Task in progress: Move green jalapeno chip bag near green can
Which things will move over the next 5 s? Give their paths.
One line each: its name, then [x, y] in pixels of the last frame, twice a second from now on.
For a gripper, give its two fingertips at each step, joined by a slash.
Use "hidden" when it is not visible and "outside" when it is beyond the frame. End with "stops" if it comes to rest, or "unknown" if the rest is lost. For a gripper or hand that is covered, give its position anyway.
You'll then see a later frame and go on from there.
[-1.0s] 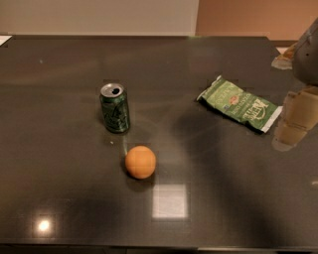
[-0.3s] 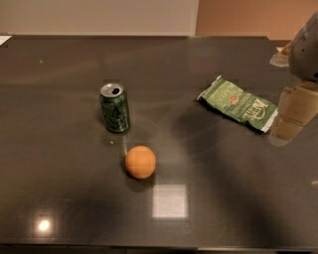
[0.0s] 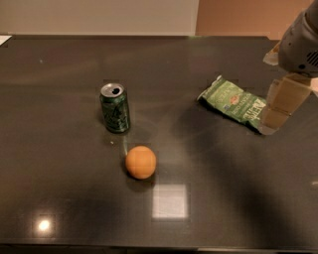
green jalapeno chip bag: [240, 104] [240, 104] [240, 104] [240, 104] [240, 104] [240, 104] [240, 104] [236, 102] [225, 100] [207, 102] [187, 109]
robot gripper: [266, 131]/[266, 61] [251, 120]/[259, 63] [243, 114]/[257, 68] [236, 109]/[251, 72] [232, 108]/[247, 76] [229, 108]/[242, 80] [229, 106]/[238, 86] [226, 102]/[231, 92] [218, 95]/[220, 90] [200, 98]/[201, 93] [180, 105]/[179, 99]

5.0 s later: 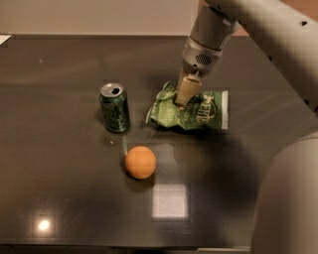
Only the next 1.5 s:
green jalapeno chip bag: [187, 109] [174, 112] [166, 113] [164, 118]
robot gripper: [180, 105]/[179, 99] [166, 109]/[166, 102] [158, 110]/[157, 103] [156, 114]/[154, 99]

